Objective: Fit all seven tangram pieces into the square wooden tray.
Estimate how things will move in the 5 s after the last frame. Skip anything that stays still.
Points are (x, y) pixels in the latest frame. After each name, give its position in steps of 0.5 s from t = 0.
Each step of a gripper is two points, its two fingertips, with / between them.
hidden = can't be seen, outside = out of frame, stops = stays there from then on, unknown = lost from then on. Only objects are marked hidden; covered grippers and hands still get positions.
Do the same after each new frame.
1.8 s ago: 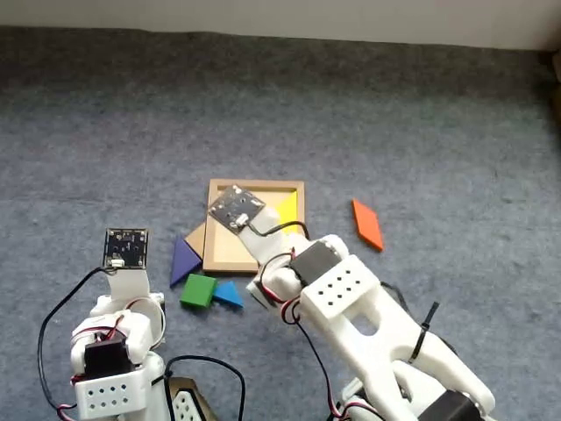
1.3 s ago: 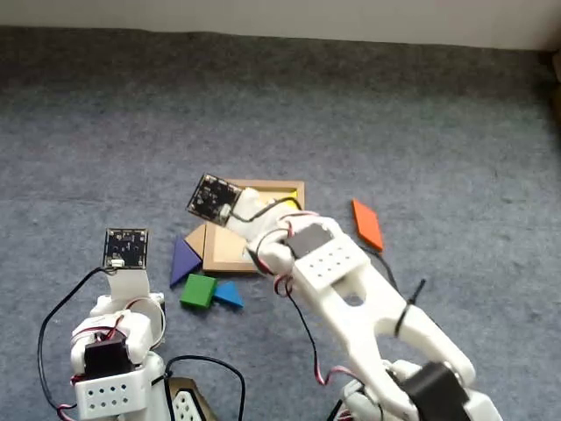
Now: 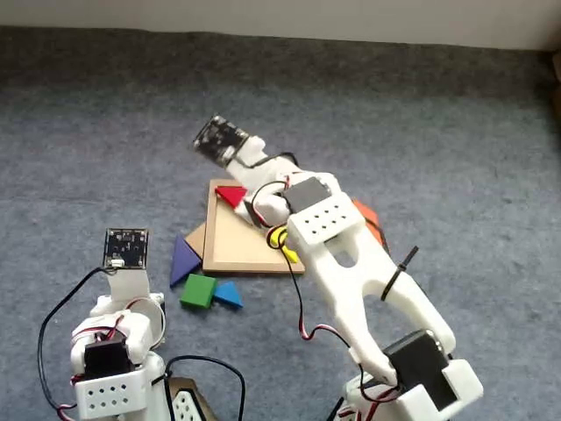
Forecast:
left gripper: (130, 309)/(142, 309) (130, 309)/(142, 309) (130, 309)/(142, 309) (130, 309)/(142, 309) (128, 308)/(140, 308) (125, 306)/(137, 306) (117, 294)/(129, 298) (130, 284)/(143, 293) (156, 282)/(184, 310) (171, 282)/(199, 314) (176, 276)/(201, 308)
right gripper: (245, 214)/(264, 190) (272, 219)/(295, 200) (298, 223)/(326, 210) (336, 252)/(365, 245) (359, 282)/(382, 280) (366, 296)/(383, 295) (368, 302)/(384, 301) stops

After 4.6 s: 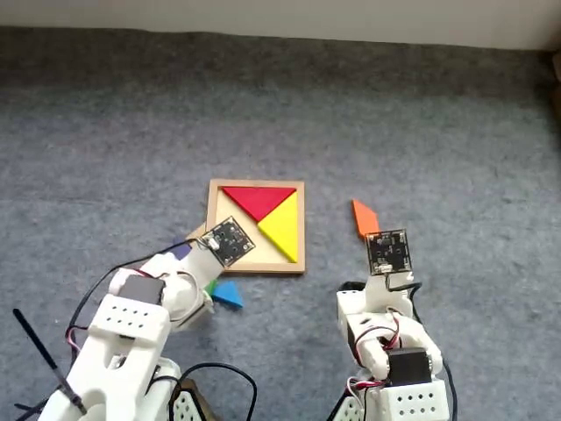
green square: (199, 290) hidden (186, 284) hidden (183, 282) (190, 285) (202, 285) (205, 286) (201, 290) (196, 297) (191, 303)
blue triangle: (228, 295) (228, 295) (228, 295) (228, 295) (228, 295) (229, 295) (232, 296) (232, 296) (234, 294) (236, 290) (238, 286)
left gripper: (174, 282)/(201, 314) (176, 275)/(202, 306) (170, 273)/(195, 296) (168, 274)/(195, 295) (170, 272)/(198, 293) (177, 275)/(205, 297) (186, 246)/(210, 265) (189, 259)/(215, 282) (189, 267)/(214, 291) (187, 264)/(209, 286) (185, 261)/(205, 282)

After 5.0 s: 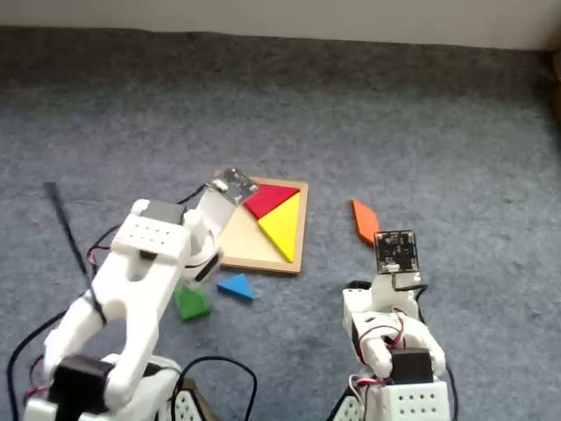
green square: (191, 303) (189, 303) (190, 302) (193, 300) (196, 289) (197, 287) stops
left gripper: (185, 261)/(205, 282) (181, 255)/(208, 280) (175, 291)/(201, 321) (180, 290)/(198, 319) (175, 260)/(191, 283) (176, 254)/(200, 283) (188, 271)/(210, 301) (188, 267)/(209, 295) (186, 258)/(206, 282) (185, 262)/(207, 289) (181, 274)/(206, 299)

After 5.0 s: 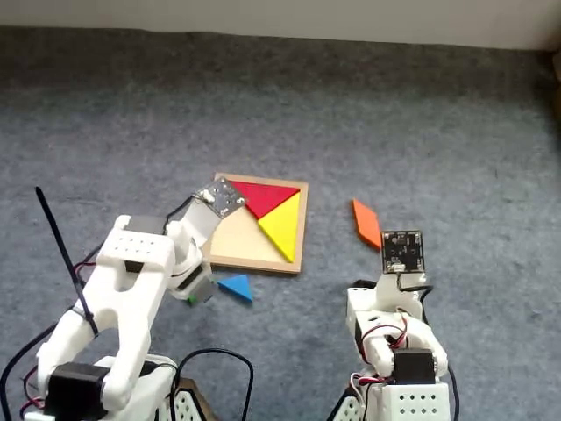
green square: (193, 286) (195, 287) hidden hidden (233, 236) (233, 236) (236, 225) (238, 220) stops
left gripper: (181, 274)/(206, 299) (187, 276)/(209, 301) (195, 257)/(218, 280) (204, 237)/(227, 259) (224, 224)/(250, 245) (218, 216)/(238, 235) (222, 208)/(236, 225) (216, 208)/(230, 224) (201, 212)/(220, 231) (186, 217)/(210, 237) (205, 243)/(227, 265)

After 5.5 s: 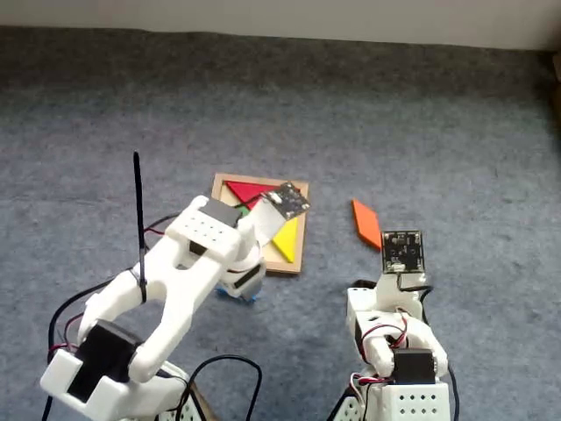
blue triangle: (238, 289) (228, 297) (228, 297) (226, 300) hidden hidden hidden hidden hidden hidden (251, 239)
left gripper: (232, 275)/(251, 298) (235, 281)/(251, 303) (233, 284)/(248, 307) (224, 289)/(241, 315) (219, 292)/(230, 313) (224, 282)/(234, 299) (235, 258)/(246, 275) (246, 240)/(257, 256) (249, 242)/(260, 258) (240, 226)/(251, 243) (245, 211)/(255, 228)

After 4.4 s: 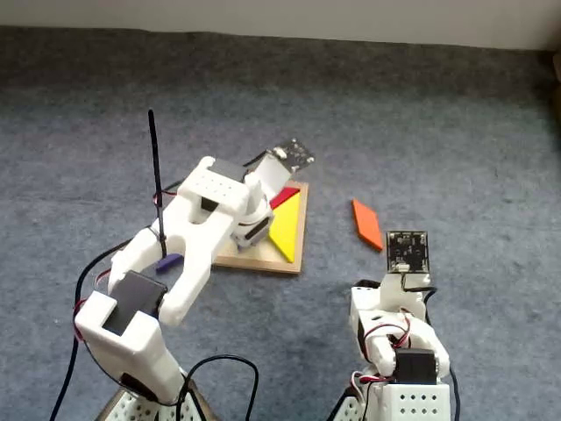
blue triangle: hidden (251, 239) (251, 239) (251, 239) (252, 239) (262, 243) (259, 250) hidden hidden (252, 233) (252, 233)
left gripper: (239, 229)/(250, 246) (244, 214)/(254, 231) (244, 207)/(255, 224) (242, 206)/(253, 222) (239, 204)/(251, 220) (251, 216)/(263, 232) (267, 210)/(278, 226) (262, 248)/(273, 265) (253, 229)/(265, 244) (245, 208)/(256, 224) (180, 211)/(201, 225)

